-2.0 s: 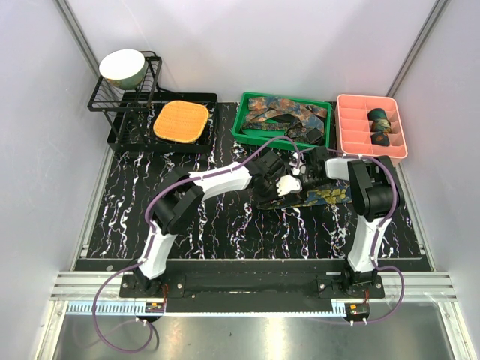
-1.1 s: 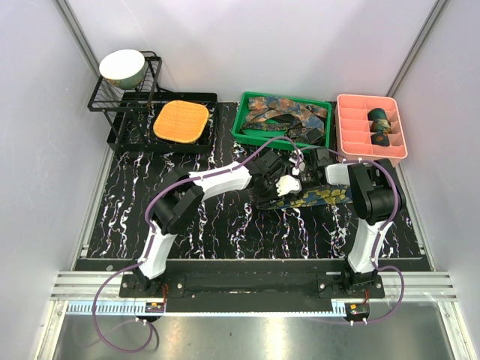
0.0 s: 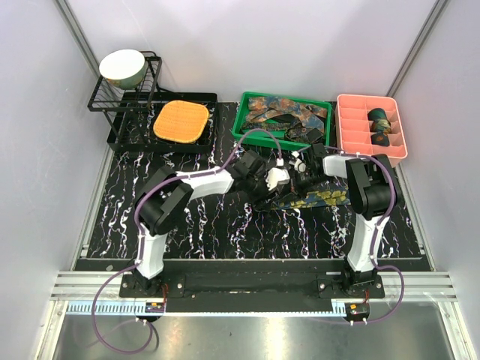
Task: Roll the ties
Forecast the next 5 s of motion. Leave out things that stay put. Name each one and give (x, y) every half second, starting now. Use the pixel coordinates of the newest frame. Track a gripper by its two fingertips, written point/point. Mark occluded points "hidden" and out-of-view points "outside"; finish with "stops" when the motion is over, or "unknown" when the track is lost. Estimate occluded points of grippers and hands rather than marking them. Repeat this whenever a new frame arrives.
left gripper: (272, 204)/(281, 193) (266, 206)/(275, 195) (262, 210)/(270, 198) (262, 209)/(270, 197) (269, 205)/(277, 195) (278, 202)/(286, 193) (277, 201)/(284, 192) (272, 200)/(278, 191) stops
right gripper: (283, 199)/(281, 193) (276, 202)/(274, 197) (273, 204)/(271, 199) (273, 203)/(270, 199) (280, 199)/(278, 194) (294, 195)/(289, 189) (293, 194)/(289, 188) (291, 191)/(287, 186) (287, 194)/(283, 191) stops

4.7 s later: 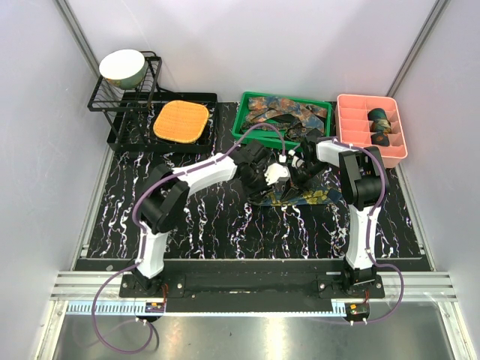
left gripper: (267, 200)/(274, 190) (271, 202)/(278, 193) (273, 203)/(280, 195) (274, 205)/(281, 196) (273, 205)/(281, 197) (273, 204)/(280, 196) (271, 204)/(279, 195) (268, 203)/(275, 194) (256, 208)/(263, 196) (261, 207)/(266, 196) (268, 202)/(276, 193)
right gripper: (284, 199)/(281, 196) (286, 197)/(283, 193) (288, 195)/(285, 191) (288, 194)/(285, 188) (288, 194)/(285, 187) (287, 196)/(285, 188) (285, 196)/(283, 189) (280, 196)/(278, 189) (271, 202)/(269, 197) (272, 201)/(270, 197) (278, 197)/(276, 192)

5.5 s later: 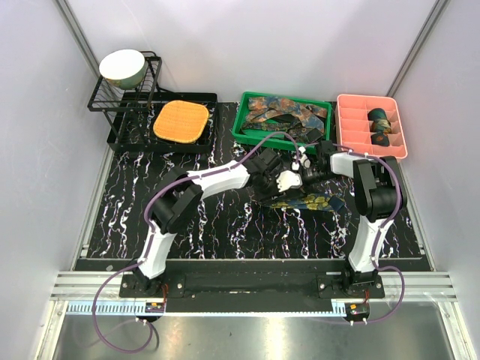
blue tie with yellow flowers: (306, 202) (303, 202) (302, 202) (301, 206) (300, 211) (300, 210) (297, 204) (294, 198) stops
left gripper: (278, 201)/(286, 192) (277, 202)/(285, 193) (271, 202)/(278, 192) (265, 202)/(273, 192) (266, 204)/(274, 192) (269, 204)/(277, 193) (266, 200)/(273, 188) (262, 198)/(270, 186) (263, 198)/(270, 188) (270, 197)/(278, 188) (272, 197)/(280, 188)
right gripper: (294, 191)/(290, 184) (293, 194)/(289, 187) (284, 199)/(281, 193) (281, 204)/(278, 200) (285, 206)/(282, 203) (292, 204)/(287, 201) (293, 205)/(289, 202) (291, 203)/(287, 200) (290, 201)/(286, 198) (291, 200)/(287, 197) (295, 198)/(289, 193)

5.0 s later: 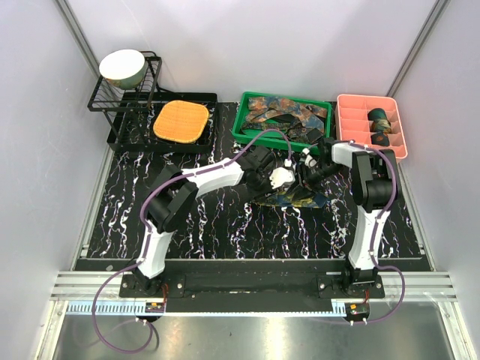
blue tie with yellow flowers: (293, 198) (293, 198) (293, 199) (293, 200) (293, 200) (293, 201) (290, 201) (288, 202) (286, 204) stops
left gripper: (272, 197)/(280, 188) (272, 197)/(280, 188) (272, 197)/(280, 188) (272, 197)/(280, 188) (269, 198)/(277, 188) (260, 201)/(270, 188) (254, 211)/(259, 195) (238, 189)/(252, 175) (231, 197)/(248, 185) (240, 218)/(251, 204) (248, 216)/(254, 201)
right gripper: (295, 198)/(289, 193) (295, 196)/(288, 188) (289, 194)/(286, 187) (286, 195)/(284, 188) (282, 196)/(280, 190) (275, 198)/(272, 193) (270, 199)/(267, 195) (269, 201)/(267, 196) (267, 204)/(265, 199) stops

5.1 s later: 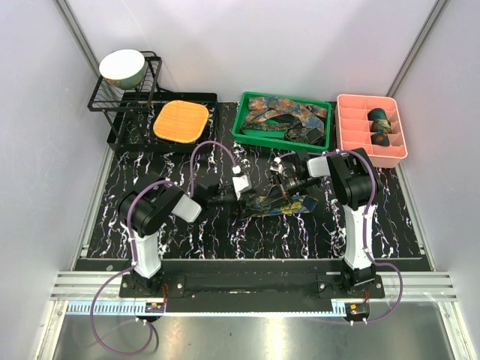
left gripper: (248, 215)/(254, 200) (251, 215)/(256, 201) (251, 215)/(258, 201) (258, 209)/(266, 199) (267, 206)/(274, 195) (269, 205)/(277, 195) (270, 205)/(277, 195) (269, 205)/(276, 194) (261, 207)/(268, 195) stops
right gripper: (265, 206)/(263, 202) (265, 206)/(263, 202) (265, 206)/(263, 201) (279, 199)/(271, 192) (284, 195)/(277, 189) (284, 194)/(279, 189) (284, 193)/(279, 188) (282, 192)/(278, 187) (274, 196)/(271, 191) stops

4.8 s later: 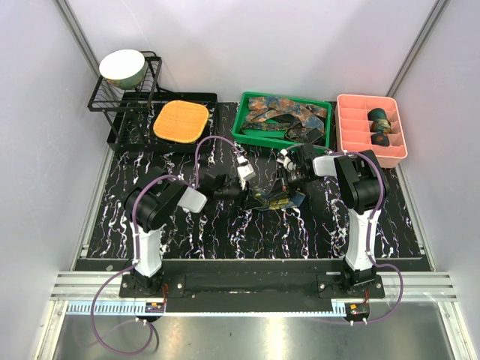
left gripper: (257, 207)/(260, 194) (263, 204)/(270, 192) (268, 201)/(275, 191) (268, 199)/(275, 189) (267, 199)/(275, 188) (270, 196)/(278, 186) (273, 195)/(281, 187) (274, 196)/(282, 187) (263, 200)/(271, 188) (258, 202)/(266, 188) (263, 199)/(271, 187)
right gripper: (271, 200)/(268, 195) (280, 194)/(276, 189) (285, 192)/(281, 187) (284, 196)/(280, 192) (283, 195)/(279, 191) (286, 191)/(282, 187) (290, 188)/(286, 183) (287, 186)/(283, 181) (278, 188)/(275, 183) stops

